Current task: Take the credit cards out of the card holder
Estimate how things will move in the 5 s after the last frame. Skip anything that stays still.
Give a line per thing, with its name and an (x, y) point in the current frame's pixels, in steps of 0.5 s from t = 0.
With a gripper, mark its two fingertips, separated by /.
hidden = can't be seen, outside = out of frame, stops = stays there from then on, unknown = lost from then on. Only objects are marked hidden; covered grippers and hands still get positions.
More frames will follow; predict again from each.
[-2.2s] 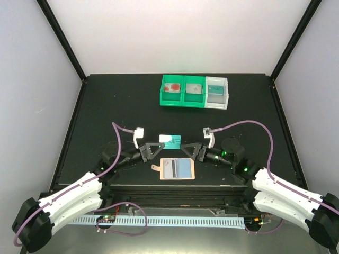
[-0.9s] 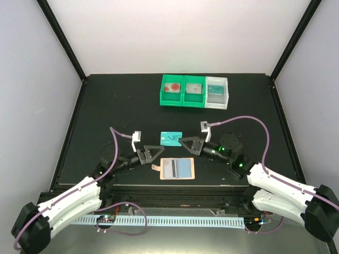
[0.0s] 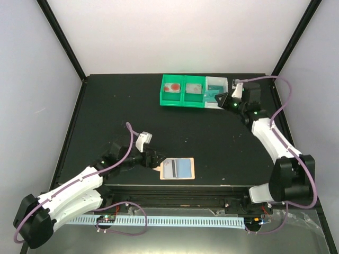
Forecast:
teal VIP card: (211, 96) (219, 89) (217, 87) (215, 86) (215, 85) (215, 86) stops
robot's left gripper: (155, 151)/(167, 155) (156, 150)/(168, 157) (156, 150)/(169, 157) (155, 150)/(168, 157) (154, 148)/(167, 155) (154, 147)/(167, 154) (154, 149)/(166, 154) (153, 157)/(164, 158) (159, 160)/(168, 160) (161, 163)/(169, 163) (157, 166)/(166, 165)
robot's right gripper: (216, 97)/(216, 97) (224, 88)/(224, 88) (221, 88)/(221, 88) (217, 86)/(217, 86) (218, 82)/(218, 83) (218, 80)/(221, 81) (220, 76)/(225, 80) (221, 88)/(226, 92) (206, 116)/(211, 118) (186, 146)/(192, 147) (175, 163)/(179, 163)

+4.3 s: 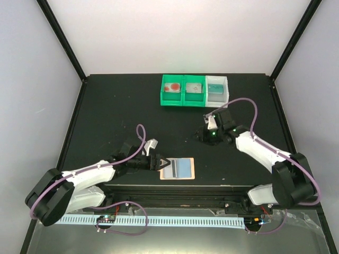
robot's left gripper: (161, 163)/(170, 163) (158, 165)/(167, 165) (156, 166)/(166, 166) (156, 167)/(165, 167) (156, 167)/(165, 167) (155, 167)/(165, 166) (155, 166)/(165, 165) (160, 166)/(168, 164) stops
robot's right gripper: (192, 137)/(198, 138) (178, 159)/(183, 159) (171, 165)/(174, 164) (172, 165)/(176, 165) (174, 166)/(176, 166) stops

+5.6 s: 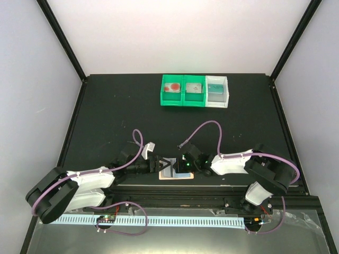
robot's right gripper: (174, 167)/(174, 167) (174, 167)/(175, 167) (177, 167)/(180, 166) (178, 168)/(181, 168) (176, 168)/(178, 168) (174, 168)/(176, 167) (175, 168)/(175, 168) stops

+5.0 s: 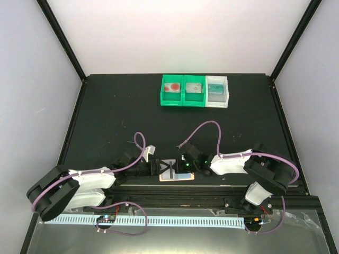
robot's left gripper: (161, 168)/(170, 166) (164, 168)/(171, 167) (167, 168)/(167, 168) (166, 166)/(167, 166) (168, 166)/(171, 165) (171, 165)/(173, 165) stops
robot's right gripper: (173, 167)/(173, 167) (173, 167)/(173, 167) (174, 167)/(176, 167) (184, 168)/(189, 168) (183, 167)/(188, 167) (177, 168)/(182, 167) (174, 169)/(179, 169) (173, 170)/(179, 169) (170, 170)/(177, 170) stops

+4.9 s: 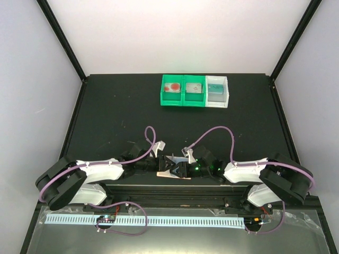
white floral card: (172, 166) (169, 165) (168, 165) (167, 166) (167, 166) (167, 166) (167, 165) (168, 163) (169, 161) (171, 172) (171, 175)
robot's left gripper: (171, 165)/(175, 165) (167, 165)/(173, 165) (162, 164)/(168, 164) (165, 162)/(172, 162) (170, 165)/(175, 165) (173, 166)/(175, 165) (173, 165)/(174, 165) (167, 162)/(167, 162) (165, 159)/(165, 159) (167, 171)/(167, 172) (167, 173)/(167, 174)
robot's right gripper: (170, 171)/(176, 171) (173, 171)/(179, 171) (179, 169)/(184, 169) (184, 163)/(187, 163) (183, 167)/(184, 167) (182, 167)/(183, 167) (182, 167)/(183, 167) (183, 166)/(184, 166) (181, 149)/(183, 147) (180, 163)/(183, 157) (177, 172)/(179, 167)

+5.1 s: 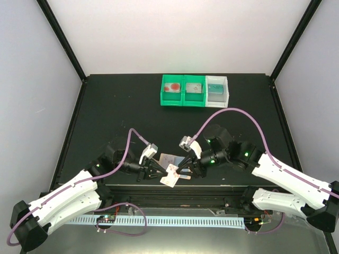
white floral card: (171, 176) (172, 176) (183, 146) (198, 110) (200, 90) (195, 83) (193, 84) (194, 87) stops
robot's left gripper: (167, 173)/(167, 174) (167, 171)/(167, 175) (156, 153)/(164, 166) (153, 149)/(164, 160) (154, 150)/(166, 160) (155, 147)/(167, 158) (156, 147)/(168, 158) (150, 146)/(164, 154) (149, 149)/(163, 155) (149, 156)/(161, 159) (150, 160)/(160, 162)
robot's right gripper: (177, 172)/(179, 167) (178, 171)/(178, 171) (188, 144)/(188, 144) (206, 105)/(206, 105) (207, 87)/(207, 87) (200, 81)/(200, 81) (197, 81)/(198, 81) (196, 76)/(201, 78) (200, 74)/(207, 77) (205, 107)/(212, 109) (205, 131)/(211, 133)

